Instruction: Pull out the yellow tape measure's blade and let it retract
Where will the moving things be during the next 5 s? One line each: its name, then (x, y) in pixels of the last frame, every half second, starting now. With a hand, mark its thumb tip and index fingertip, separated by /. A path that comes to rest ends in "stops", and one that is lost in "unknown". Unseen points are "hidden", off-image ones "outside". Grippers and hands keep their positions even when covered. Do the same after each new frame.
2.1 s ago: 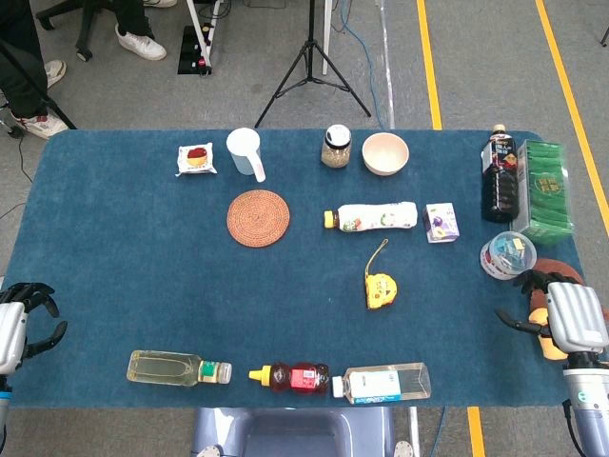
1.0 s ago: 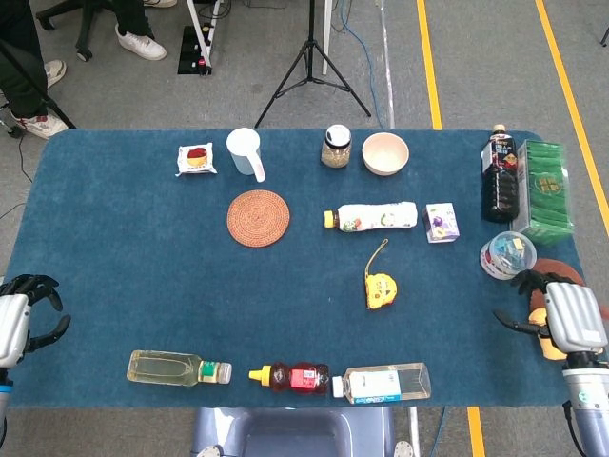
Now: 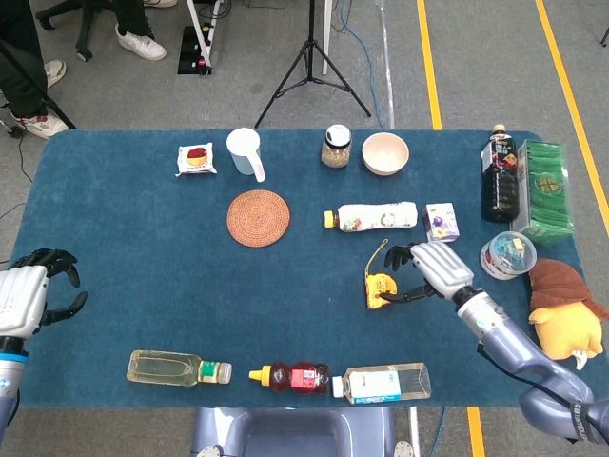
yellow tape measure: (381, 290) (381, 290) (381, 290) (383, 291) (388, 293) (397, 293) stops
right robot hand: (381, 295)/(386, 266) (337, 307)/(342, 282) (328, 313)/(333, 289) (337, 312)/(343, 288) (353, 303)/(362, 281) (367, 295)/(374, 268) (373, 299)/(372, 260) (384, 307)/(379, 264) (389, 311)/(384, 271) (390, 311)/(388, 272) (391, 310)/(391, 273)

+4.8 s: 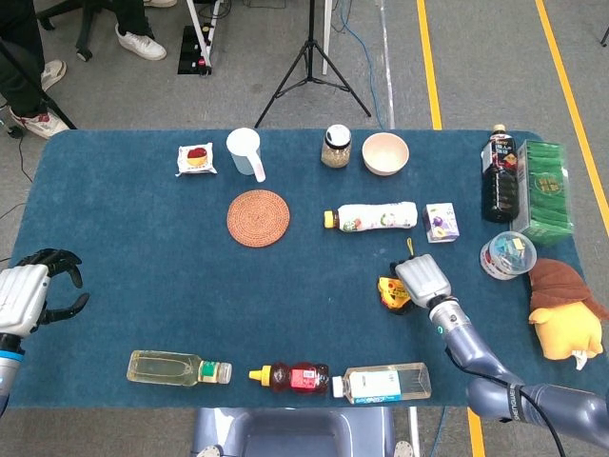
yellow tape measure: (395, 292) (395, 292) (388, 290) (381, 288) (364, 294) (351, 294) (348, 290) (340, 290) (327, 294) (319, 295) (317, 295)
left robot hand: (87, 295)/(80, 287) (88, 295)/(80, 287) (84, 296)/(77, 288) (97, 296)/(91, 288) (146, 293)/(142, 283) (226, 281)/(209, 278) (252, 286)/(241, 276) (264, 288)/(256, 276) (271, 291)/(268, 273) (278, 292)/(277, 273) (284, 292)/(283, 273)
right robot hand: (391, 310)/(391, 272) (391, 310)/(392, 273) (384, 309)/(386, 272) (377, 308)/(380, 270) (362, 315)/(362, 276) (349, 316)/(348, 275) (345, 312)/(346, 272) (338, 312)/(338, 272) (326, 317)/(324, 275) (319, 318)/(315, 276) (316, 318)/(313, 276)

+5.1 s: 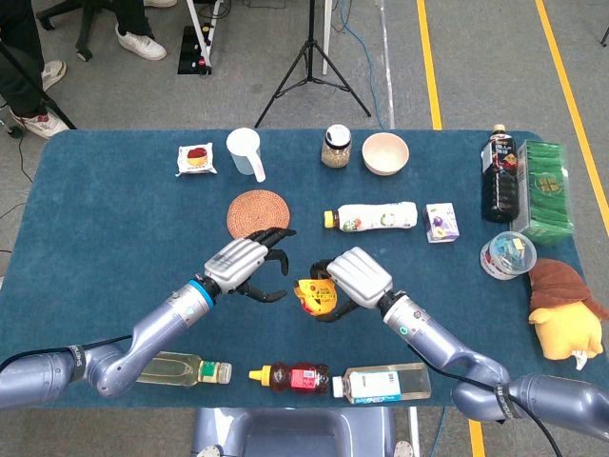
yellow tape measure: (317, 295) (318, 295) (317, 294) (318, 293) (320, 292) (320, 291) (319, 290) (320, 288) (325, 285) (333, 284) (343, 282)
left robot hand: (285, 292)/(285, 273) (292, 291)/(291, 274) (295, 291)/(295, 276) (298, 291)/(299, 277) (300, 288)/(300, 277) (299, 279)/(294, 277) (298, 278)/(293, 276) (294, 277)/(292, 275) (291, 278)/(289, 275) (283, 279)/(281, 276) (269, 279)/(267, 276)
right robot hand: (316, 318)/(313, 276) (317, 318)/(314, 276) (316, 317)/(313, 275) (317, 316)/(314, 275) (319, 314)/(316, 273) (319, 313)/(316, 272) (317, 312)/(315, 271) (318, 310)/(317, 270) (324, 307)/(323, 267) (332, 305)/(332, 265) (343, 303)/(343, 263)

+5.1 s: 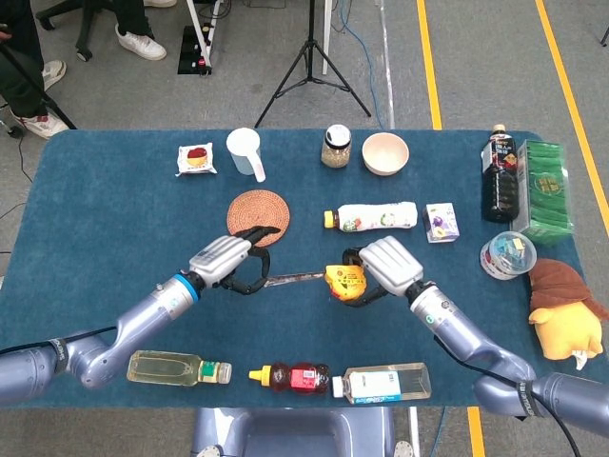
yellow tape measure: (345, 282) (355, 280) (364, 277) (371, 276) (373, 277) (369, 278) (364, 279) (360, 279) (365, 277) (371, 284) (377, 287)
left robot hand: (265, 279)/(265, 276) (244, 278)/(243, 275) (217, 276)/(216, 273) (192, 275)/(191, 272) (182, 275)/(181, 272) (202, 276)/(201, 272) (235, 278)/(239, 268) (267, 280)/(279, 262) (248, 271)/(263, 239) (186, 265)/(197, 228) (140, 273)/(148, 234)
right robot hand: (345, 303)/(345, 263) (354, 300)/(355, 261) (362, 297)/(364, 258) (369, 296)/(371, 257) (371, 297)/(373, 258) (367, 298)/(370, 259) (362, 299)/(364, 260) (357, 299)/(360, 260) (363, 298)/(366, 258) (368, 303)/(371, 266) (376, 305)/(376, 269)

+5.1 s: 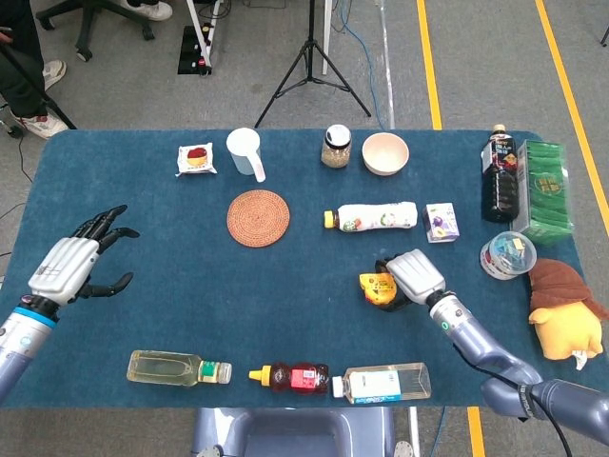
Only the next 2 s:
left robot hand: (131, 274)/(138, 235) (116, 275)/(122, 240) (72, 278)/(68, 272) (35, 300)/(29, 296) (24, 317)/(18, 314)
right robot hand: (378, 306)/(377, 269) (382, 303)/(378, 263) (419, 278)/(431, 255) (474, 280)/(495, 270) (503, 296)/(528, 290)

